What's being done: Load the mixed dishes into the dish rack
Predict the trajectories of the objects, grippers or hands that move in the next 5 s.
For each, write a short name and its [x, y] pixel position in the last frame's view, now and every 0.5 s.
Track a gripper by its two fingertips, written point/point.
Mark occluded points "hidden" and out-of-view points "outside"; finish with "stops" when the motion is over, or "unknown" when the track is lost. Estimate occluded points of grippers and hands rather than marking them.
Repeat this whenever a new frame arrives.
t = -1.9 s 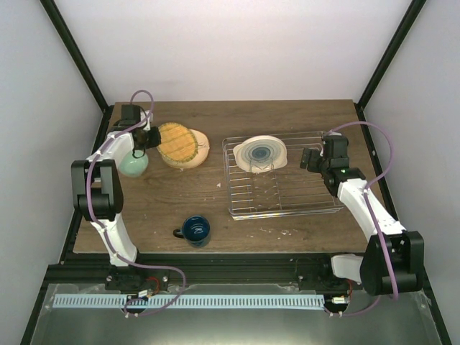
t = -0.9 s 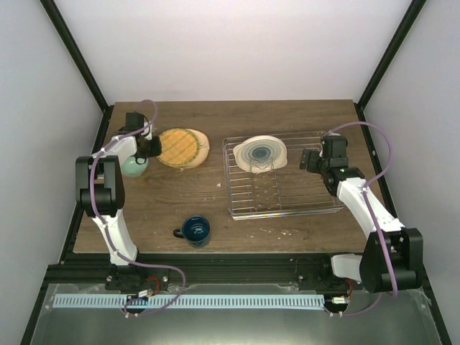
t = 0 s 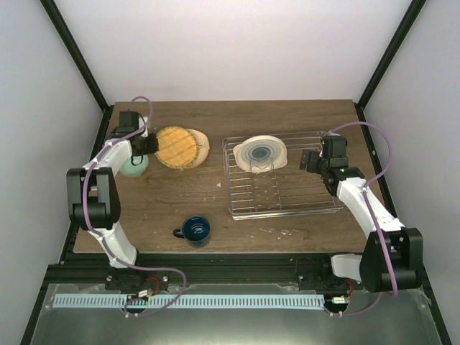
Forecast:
yellow woven plate: [176, 147] [172, 140] [179, 139] [184, 130] [190, 162] [195, 195] [196, 201] [196, 201] [196, 201] [202, 201] [203, 199]
robot's left gripper: [153, 146]/[154, 146] [155, 137]/[156, 137] [165, 136]/[166, 136] [167, 124]/[168, 125] [185, 128]/[185, 128] [186, 130]/[186, 130] [171, 149]/[185, 151] [161, 185]/[176, 180] [167, 208]/[181, 202] [183, 202]/[190, 198] [188, 202]/[189, 201]

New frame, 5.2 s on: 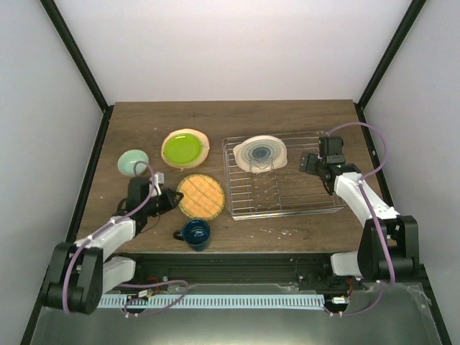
yellow woven plate: [201, 196] [190, 150] [220, 132] [247, 149] [263, 160] [265, 157] [265, 159] [263, 163] stops
robot's left gripper: [182, 196]/[183, 195] [169, 153]/[170, 153] [198, 126]/[199, 127] [252, 154]/[252, 156] [257, 158]/[258, 159] [262, 155]/[262, 156] [264, 158]/[264, 160] [266, 157]/[268, 169] [240, 121]/[256, 150] [146, 114]/[170, 112] [153, 133]/[174, 126]

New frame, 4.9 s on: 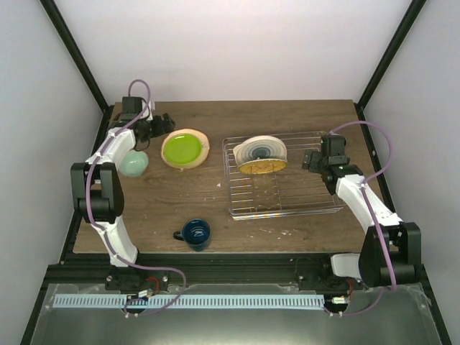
lime green plate: [183, 149] [183, 149] [183, 149] [186, 148] [192, 146] [196, 146] [189, 139] [199, 136] [220, 147] [239, 159] [260, 167]
robot's left gripper: [153, 131]/[173, 124] [157, 148]/[176, 140] [163, 153]/[181, 145] [169, 154]/[187, 148] [175, 154]/[186, 149] [181, 155]/[182, 154] [173, 151]/[174, 150] [167, 127]/[168, 127] [202, 144]/[203, 145] [225, 164]/[226, 165] [246, 164]/[246, 165]

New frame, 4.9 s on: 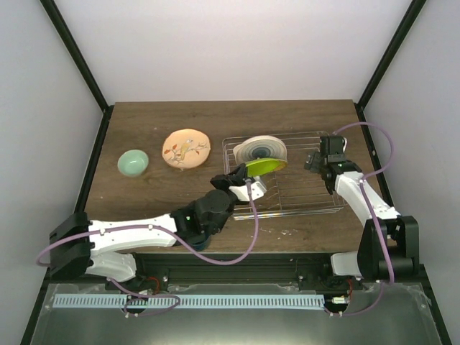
lime green plate: [259, 167] [261, 169] [262, 173] [262, 176] stops
robot's left gripper: [244, 165]/[245, 166] [255, 169]/[256, 169] [258, 173]/[258, 174] [258, 175]/[260, 181] [250, 161]/[264, 185] [174, 114]/[202, 121] [175, 148]/[198, 147] [172, 164]/[189, 154] [169, 170]/[185, 157] [169, 166]/[181, 152] [166, 164]/[174, 154]

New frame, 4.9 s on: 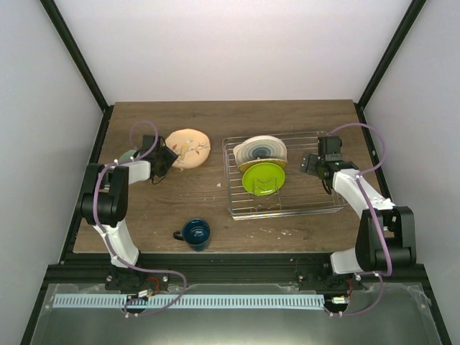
peach plate with bird pattern: [186, 149] [189, 146] [193, 143] [195, 146] [190, 143] [198, 140] [222, 158] [234, 170] [251, 184] [257, 178] [266, 184]
robot's left gripper: [166, 164]/[174, 154] [169, 159]/[173, 154] [174, 152]/[175, 151] [176, 151]/[177, 151] [168, 145]/[169, 145] [175, 138]/[176, 138] [196, 148]/[198, 149] [214, 161]/[216, 162] [234, 172]/[235, 173] [241, 167]/[242, 168] [252, 173]/[253, 175]

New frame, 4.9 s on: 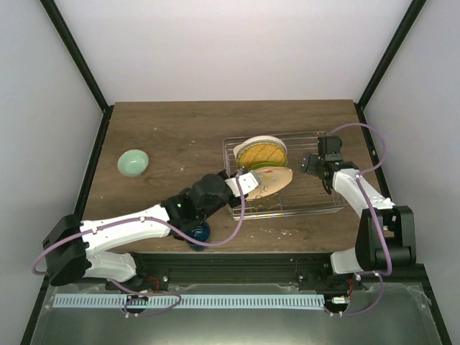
peach plate with bird pattern: [264, 183] [274, 190] [276, 193] [270, 192] stops
mint green bowl: [133, 163] [133, 163] [133, 163] [133, 163] hidden [133, 163] [133, 163] [137, 164] [149, 162] [172, 151] [198, 150]
robot's left gripper: [250, 172]/[251, 174] [263, 178]/[263, 179] [268, 174]/[273, 182] [252, 153]/[270, 176] [156, 121]/[184, 122] [144, 152]/[170, 156] [134, 167]/[159, 169] [144, 170]/[145, 170] [157, 165]/[158, 165] [178, 144]/[180, 144] [203, 150]/[204, 151]
robot's right gripper: [306, 163]/[332, 169] [306, 163]/[332, 169] [307, 163]/[332, 169] [308, 161]/[334, 167] [309, 158]/[336, 164] [308, 157]/[334, 164] [307, 157]/[333, 163] [307, 157]/[333, 163] [306, 157]/[332, 164] [298, 152]/[323, 157] [278, 146]/[295, 142]

